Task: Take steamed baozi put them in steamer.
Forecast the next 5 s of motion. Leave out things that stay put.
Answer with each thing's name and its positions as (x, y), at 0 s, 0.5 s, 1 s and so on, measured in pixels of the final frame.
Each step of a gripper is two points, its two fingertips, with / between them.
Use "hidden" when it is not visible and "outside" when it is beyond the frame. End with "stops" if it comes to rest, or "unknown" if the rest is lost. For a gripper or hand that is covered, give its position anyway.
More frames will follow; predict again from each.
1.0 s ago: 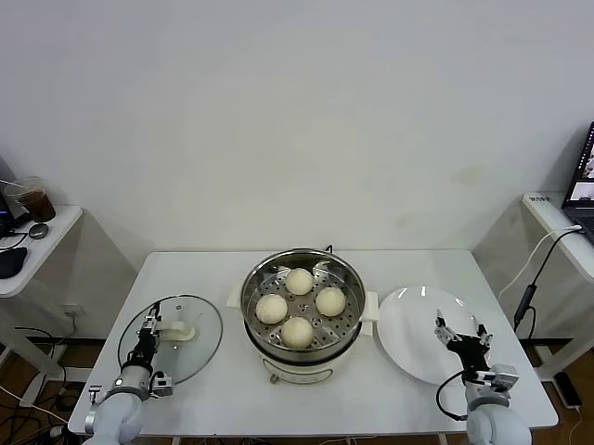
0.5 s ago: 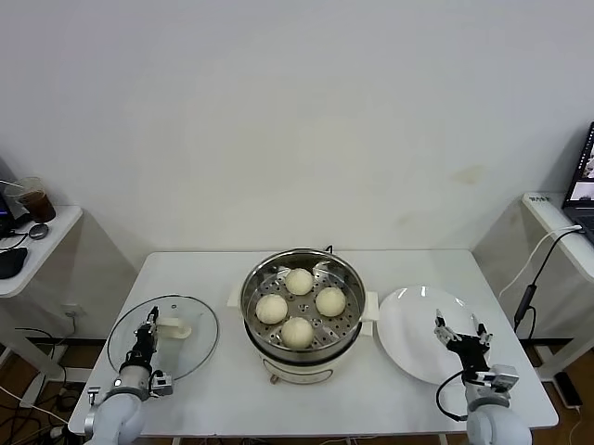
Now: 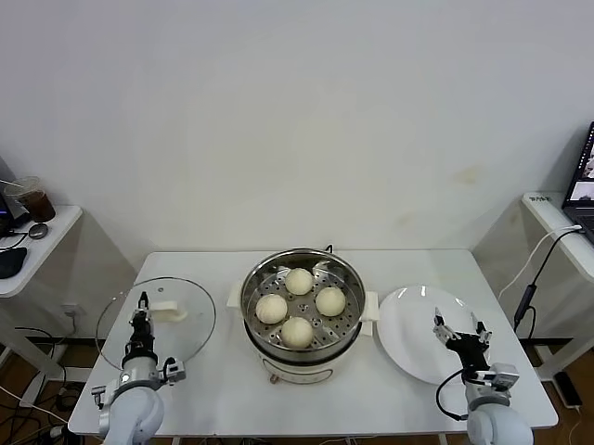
glass lid with white handle: (156, 323) (151, 312) (184, 303) (231, 299) (279, 294) (298, 295) (305, 297) stops
robot's left gripper: (147, 293)/(148, 296) (130, 282)/(132, 285) (159, 272)/(162, 275) (211, 261)/(213, 264) (259, 257)/(260, 260) (292, 257)/(293, 260) (290, 263)/(291, 266) (292, 263)/(292, 266) (292, 263)/(293, 266) (295, 263)/(295, 270) (289, 261)/(292, 284)
robot's right gripper: (477, 312)/(442, 306) (479, 311)/(444, 305) (483, 312)/(448, 305) (488, 313)/(453, 306) (489, 316)/(454, 309) (490, 318)/(455, 310) (487, 318)/(453, 310) (486, 319)/(452, 311) (486, 320)/(451, 312) (484, 320)/(449, 313) (480, 320)/(446, 312)

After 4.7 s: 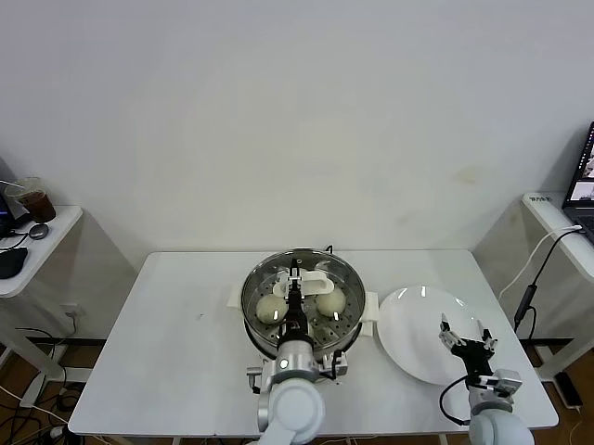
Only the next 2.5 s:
robot's left gripper: (295, 262)/(296, 275) (287, 263)/(291, 290) (248, 248)/(261, 274) (177, 251)/(216, 270) (154, 310)/(197, 317) (153, 333)/(195, 337)
robot's right gripper: (483, 320)/(449, 313) (479, 320)/(445, 313) (478, 319)/(444, 312) (469, 312)/(433, 309) (463, 320)/(426, 318) (459, 325)/(422, 324)

